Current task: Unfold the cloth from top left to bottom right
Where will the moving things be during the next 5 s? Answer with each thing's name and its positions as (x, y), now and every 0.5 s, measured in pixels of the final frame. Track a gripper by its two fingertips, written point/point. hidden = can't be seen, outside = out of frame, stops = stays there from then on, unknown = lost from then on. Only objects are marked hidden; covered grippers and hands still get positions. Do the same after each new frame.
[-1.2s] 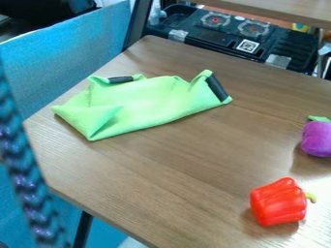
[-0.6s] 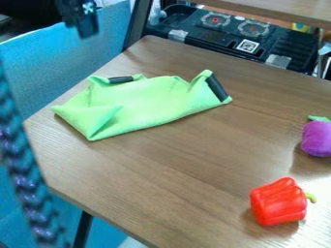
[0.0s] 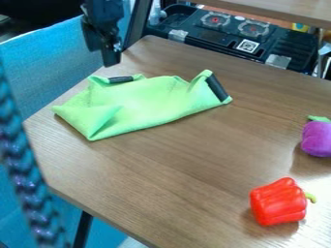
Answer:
green cloth: (141, 105) (141, 105) (141, 105) (141, 105) (140, 104) (140, 104) (140, 104) (143, 108) (146, 114) (150, 118) (157, 122)
black robot gripper: (112, 65)/(94, 49) (126, 75)/(109, 59) (125, 80)/(110, 65) (124, 84)/(112, 71) (121, 85)/(115, 78) (119, 81)/(116, 77) (130, 80)/(127, 77) (146, 113)/(143, 109) (149, 144)/(146, 140) (138, 143)/(135, 139) (126, 143)/(123, 139)

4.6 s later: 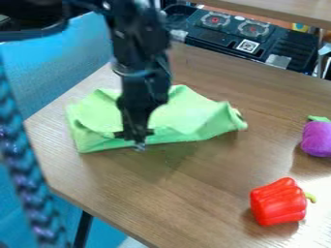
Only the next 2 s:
green cloth: (151, 118) (158, 123) (161, 129) (153, 137) (148, 141)
black robot gripper: (131, 139)/(129, 135) (124, 144)/(122, 139) (130, 163)/(127, 158) (139, 175)/(136, 170) (145, 182)/(142, 177)

